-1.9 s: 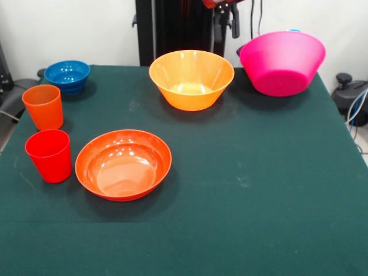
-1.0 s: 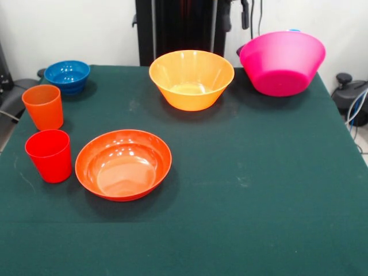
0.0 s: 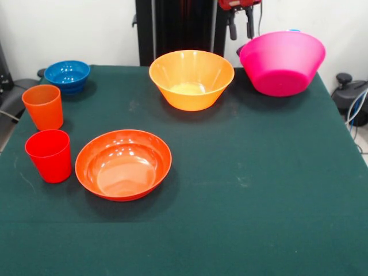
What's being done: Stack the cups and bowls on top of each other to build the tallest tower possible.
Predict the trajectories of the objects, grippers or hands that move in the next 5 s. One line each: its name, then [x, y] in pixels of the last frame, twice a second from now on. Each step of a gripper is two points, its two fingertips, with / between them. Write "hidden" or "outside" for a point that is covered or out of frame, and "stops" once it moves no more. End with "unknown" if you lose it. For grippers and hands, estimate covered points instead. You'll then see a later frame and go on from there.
purple bowl: [269, 52] [270, 52] [275, 51] [277, 51] [277, 51] [277, 51] [275, 52] [273, 53] stops
light blue bowl: [276, 52] [277, 52] [282, 52] [283, 52] [283, 52] [283, 52] [282, 53] [280, 54] stops
gripper: [250, 38]/[237, 39] [252, 39]/[239, 40] [260, 34]/[247, 36] [261, 29]/[249, 30] [262, 28]/[250, 29] [268, 32]/[256, 33] [271, 36]/[260, 38] [272, 49]/[261, 50] [274, 59]/[263, 61] [270, 60]/[269, 61] [267, 59]/[267, 59]

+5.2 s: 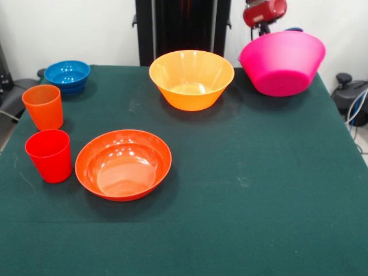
large pink bowl: [282, 63] [284, 79] [289, 98] stops
purple bowl: [271, 53] [265, 47] [267, 41] hidden hidden hidden hidden hidden hidden hidden hidden
light blue bowl: [278, 53] [273, 48] [277, 44] hidden hidden hidden hidden hidden hidden hidden hidden
gripper: [267, 53]/[267, 53] [249, 19]/[249, 19] outside outside outside outside outside outside [191, 0]/[179, 1] [189, 11]/[176, 12] [191, 37]/[178, 37]

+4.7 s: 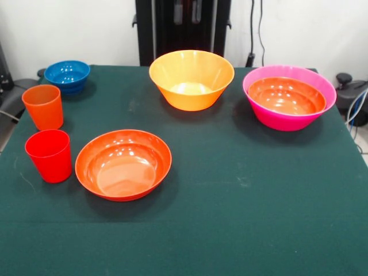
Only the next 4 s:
gripper: [195, 22]/[181, 23] [176, 49]/[165, 47] [156, 64]/[148, 61] [140, 69]/[133, 65] [137, 77]/[129, 73] [137, 79]/[130, 75] [123, 73]/[116, 70] [126, 71]/[119, 68] [141, 71]/[134, 69]

